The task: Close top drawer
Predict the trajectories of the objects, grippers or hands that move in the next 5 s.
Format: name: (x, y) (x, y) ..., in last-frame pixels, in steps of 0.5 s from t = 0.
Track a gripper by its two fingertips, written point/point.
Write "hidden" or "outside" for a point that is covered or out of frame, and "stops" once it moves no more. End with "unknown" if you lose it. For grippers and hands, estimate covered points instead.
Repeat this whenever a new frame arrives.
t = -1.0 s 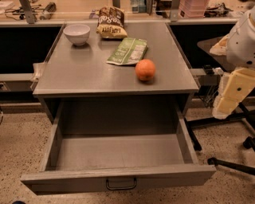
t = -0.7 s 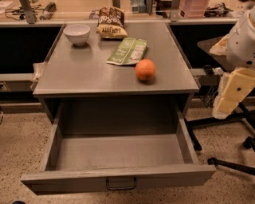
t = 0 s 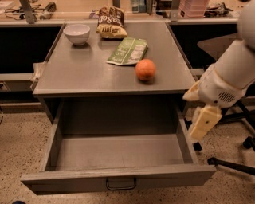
gray top drawer: (119, 145) (119, 145) (119, 145) (119, 145) (119, 145) (119, 145) (119, 145) (119, 144) (119, 143) (119, 135) (119, 132)
robot gripper: (184, 98)/(192, 140) (167, 145)/(171, 159) (163, 164)/(165, 168) (162, 169)/(164, 173) (161, 173)/(162, 178) (157, 179)/(158, 184) (147, 187)/(148, 192) (141, 192)/(142, 197) (143, 189)/(143, 194) (143, 179)/(143, 183) (141, 172)/(142, 175)

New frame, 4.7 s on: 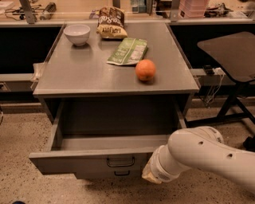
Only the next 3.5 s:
gray top drawer: (119, 132) (119, 132) (119, 126) (119, 124) (119, 121) (119, 118) (119, 114) (119, 109)
robot gripper: (143, 173)/(143, 177) (141, 171)/(141, 175) (141, 168)/(141, 172) (141, 158)/(141, 162) (141, 148)/(140, 152) (141, 142)/(140, 145) (144, 131)/(140, 156) (147, 120)/(141, 167)

